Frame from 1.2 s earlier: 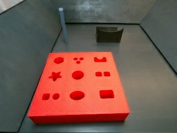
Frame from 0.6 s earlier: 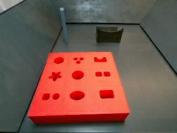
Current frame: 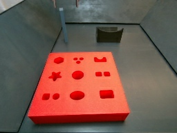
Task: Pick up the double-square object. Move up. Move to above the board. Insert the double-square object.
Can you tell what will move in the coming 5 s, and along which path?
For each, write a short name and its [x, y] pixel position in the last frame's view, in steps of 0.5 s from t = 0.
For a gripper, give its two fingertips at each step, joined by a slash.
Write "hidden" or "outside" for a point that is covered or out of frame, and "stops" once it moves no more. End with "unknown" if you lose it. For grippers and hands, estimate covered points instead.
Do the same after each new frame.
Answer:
blue double-square peg: [64, 26] [65, 25] [67, 25] [67, 26] [67, 24] [66, 16] [63, 7] [62, 4] [60, 1] [66, 0] [75, 0]
gripper: [77, 7]/[58, 8] [76, 16]/[58, 16] [71, 17]/[63, 17] [71, 17]/[63, 18] [72, 17]/[64, 17] [70, 6]/[62, 6] outside outside outside outside outside

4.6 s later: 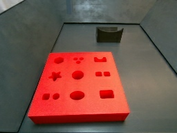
blue double-square peg: [68, 0] [77, 0] [83, 0] [88, 7] [93, 15] [100, 24] [107, 34] [110, 39] [110, 44] [107, 47] [107, 49]
gripper: outside outside outside outside outside [106, 7]/[97, 3] [113, 27]/[107, 21] [119, 33]/[116, 27] [114, 38]/[110, 31] [111, 42]/[108, 35] [112, 43]/[109, 36]

